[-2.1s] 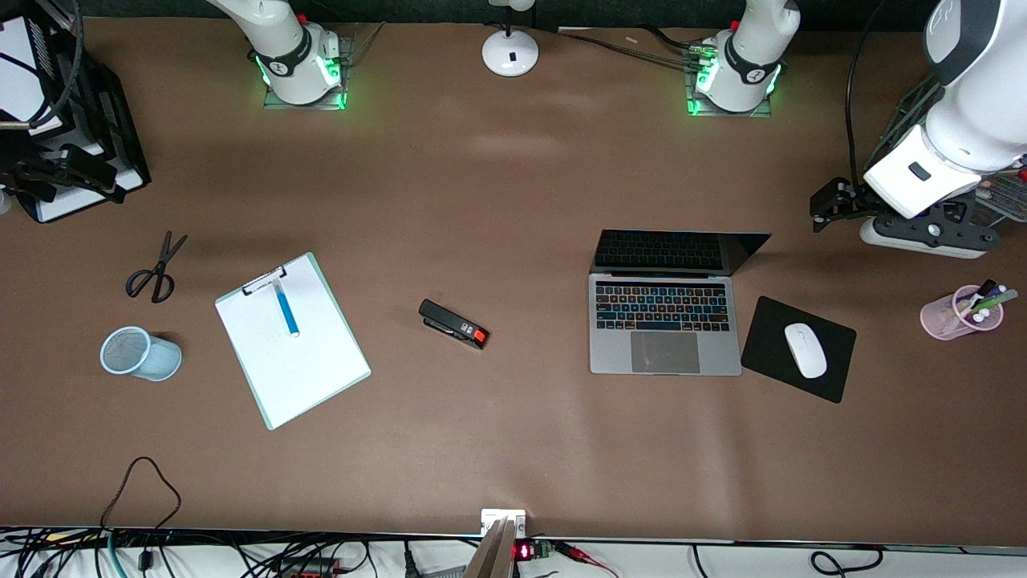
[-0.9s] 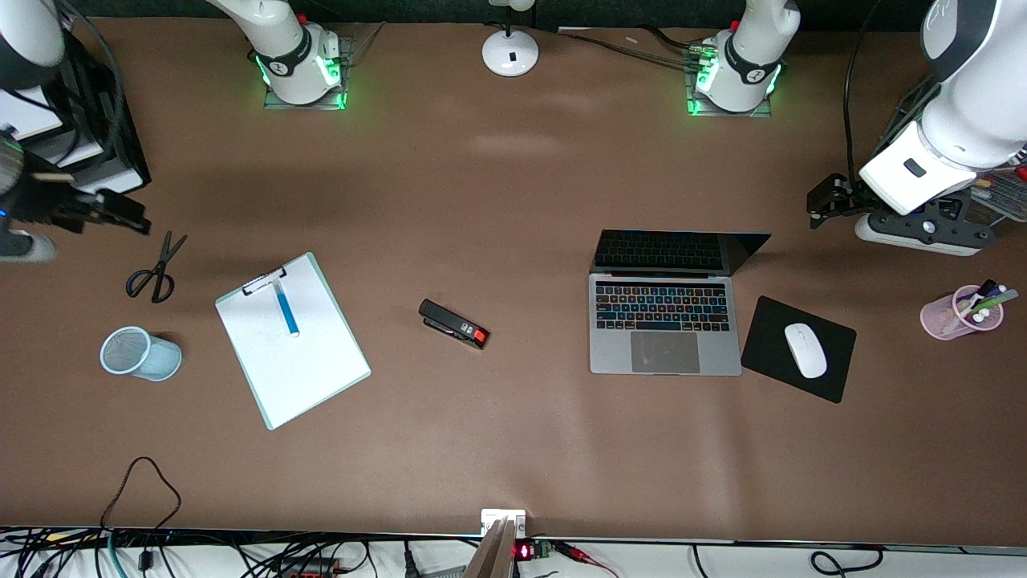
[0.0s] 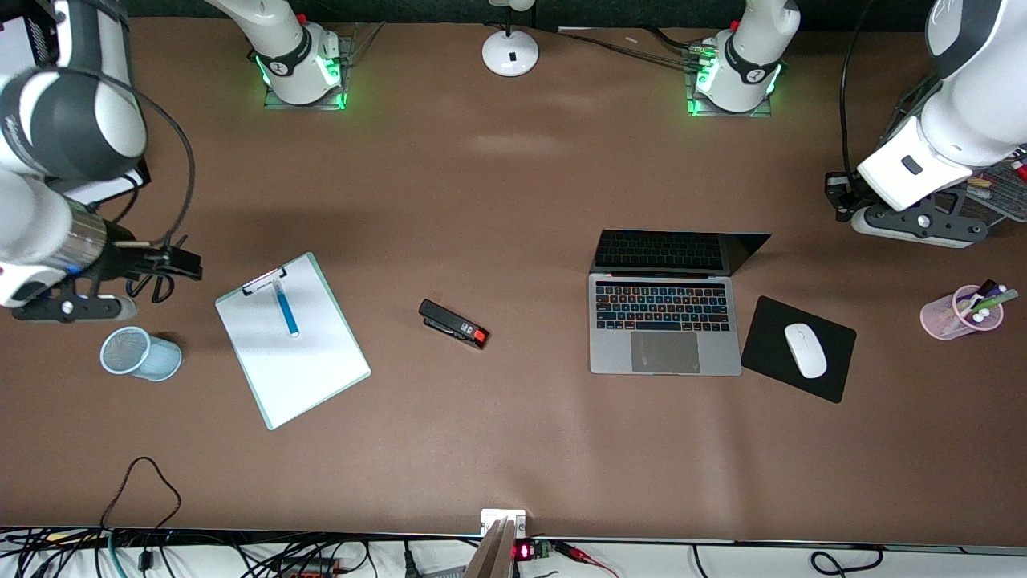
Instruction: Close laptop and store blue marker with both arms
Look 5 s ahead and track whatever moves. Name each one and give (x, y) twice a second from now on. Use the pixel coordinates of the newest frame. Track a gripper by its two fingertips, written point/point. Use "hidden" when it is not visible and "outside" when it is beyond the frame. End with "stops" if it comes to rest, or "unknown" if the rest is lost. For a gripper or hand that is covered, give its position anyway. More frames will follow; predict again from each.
grey laptop: (668, 302) (668, 302) (668, 302) (668, 302) (668, 303) (668, 305) (666, 313) (666, 321) stops
robot's left gripper: (838, 216)/(838, 216) (785, 187)/(786, 187) (737, 174)/(737, 174) (694, 192)/(694, 192) (684, 216)/(685, 216) (692, 232)/(693, 232) (700, 251)/(701, 251) (694, 273)/(694, 273) (683, 292)/(683, 292) (678, 308)/(679, 308) (683, 328)/(683, 328)
robot's right gripper: (140, 276)/(197, 275) (172, 298)/(224, 292) (191, 316)/(240, 302) (210, 326)/(256, 310) (234, 338)/(278, 322) (250, 338)/(291, 322) (265, 334)/(296, 321) (271, 332)/(299, 320) (276, 329)/(298, 320) stops

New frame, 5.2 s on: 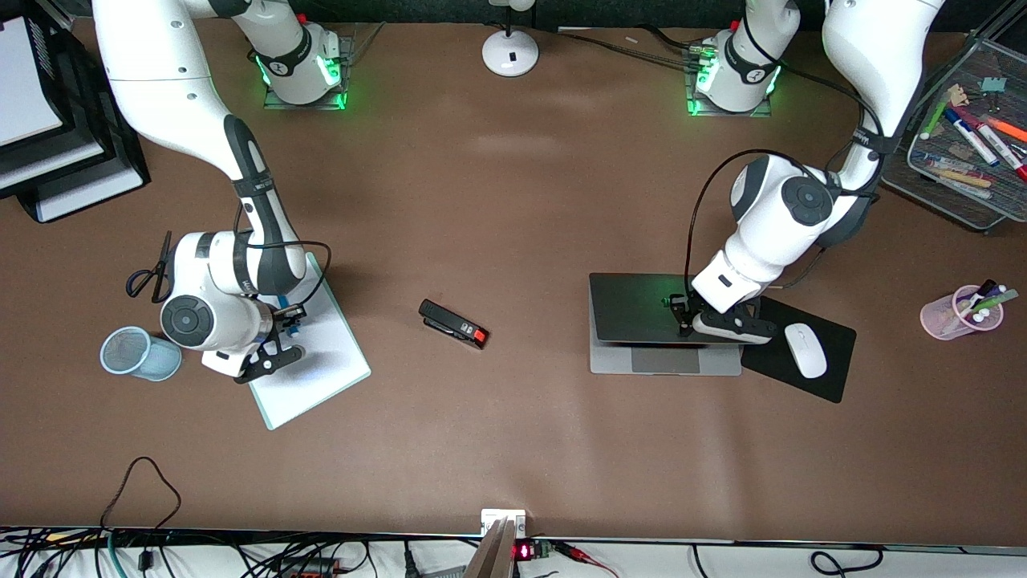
blue marker: (286, 307) (286, 307) (286, 307) hidden hidden hidden hidden (162, 357) (140, 356) (120, 344) (108, 336)
robot's left gripper: (681, 332)/(681, 332) (677, 341)/(678, 341) (679, 350)/(680, 350) (682, 358)/(682, 358) (674, 364)/(675, 364) (673, 365)/(674, 365) (679, 369)/(680, 369) (710, 343)/(710, 343) (745, 298)/(745, 299) (762, 270)/(776, 274) (778, 242)/(834, 257)
robot's right gripper: (280, 328)/(294, 322) (280, 328)/(294, 322) (282, 328)/(294, 323) (285, 328)/(292, 325) (278, 345)/(285, 342) (248, 352)/(256, 347) (202, 357)/(209, 350) (173, 362)/(179, 354) (157, 365)/(161, 356) (129, 353)/(133, 344) (113, 334)/(117, 326)

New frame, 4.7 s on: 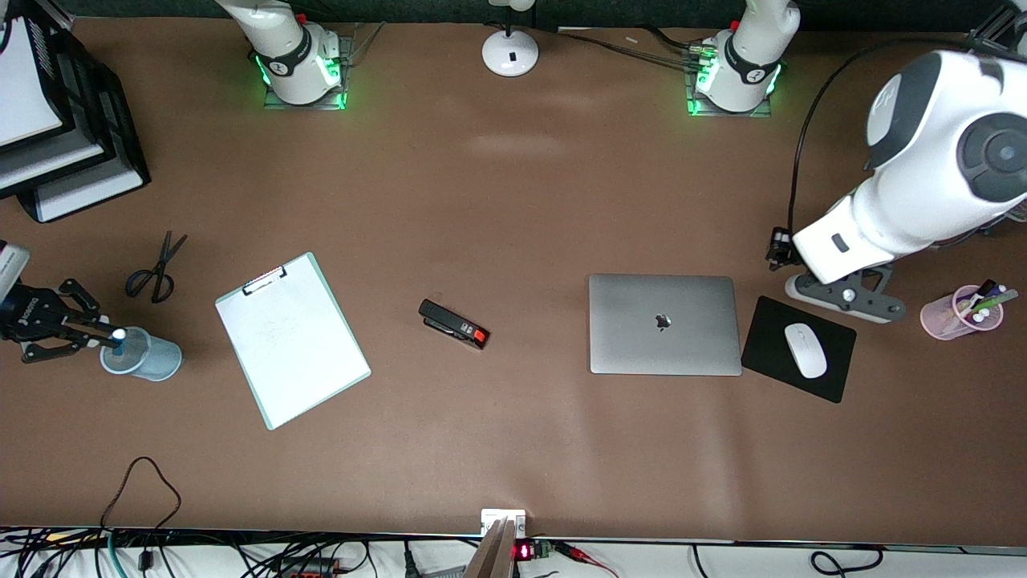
blue marker: (112, 340) (105, 333) (120, 336) (127, 345) (130, 350) (135, 351) stops
robot's left gripper: (772, 264)/(805, 274) (788, 235)/(851, 251) (810, 233)/(874, 246) (844, 221)/(911, 229) (844, 213)/(910, 221) (836, 212)/(903, 221) stops
robot's right gripper: (121, 344)/(125, 335) (105, 332)/(109, 323) (126, 335)/(130, 326) (128, 342)/(132, 334) (131, 355)/(135, 347) (137, 359)/(141, 351) (117, 367)/(131, 343) (90, 372)/(116, 327) (61, 366)/(86, 316) (36, 351)/(63, 296) (59, 347)/(84, 290)

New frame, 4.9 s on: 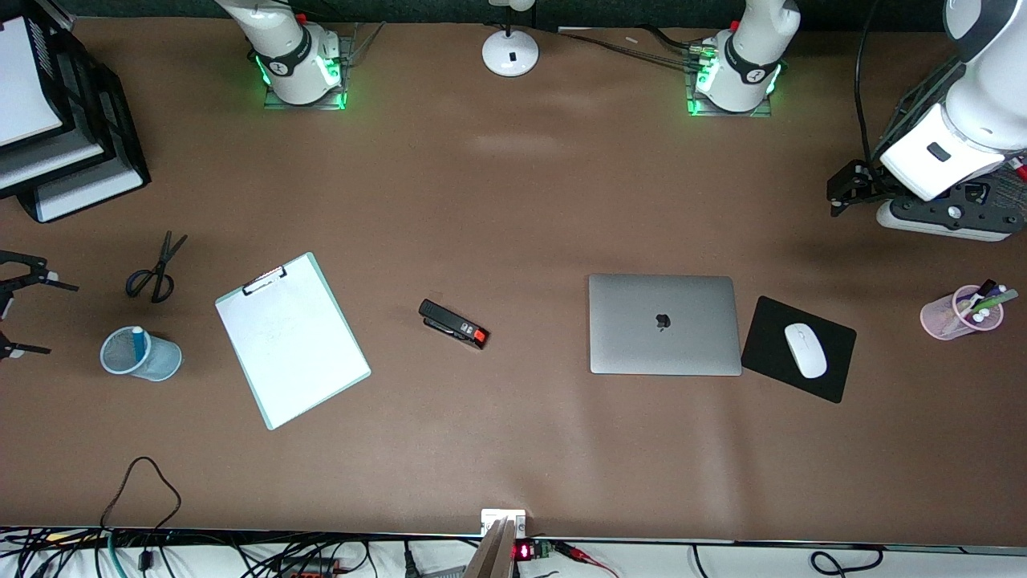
robot's right gripper: (53, 349)/(78, 292) (89, 340)/(114, 282) (124, 327)/(157, 272) (135, 313)/(178, 271) (150, 275)/(202, 255) (96, 250)/(159, 239) (45, 231)/(112, 238) (15, 217)/(82, 225) (25, 209)/(90, 215) (11, 203)/(78, 208) (10, 203)/(78, 208)

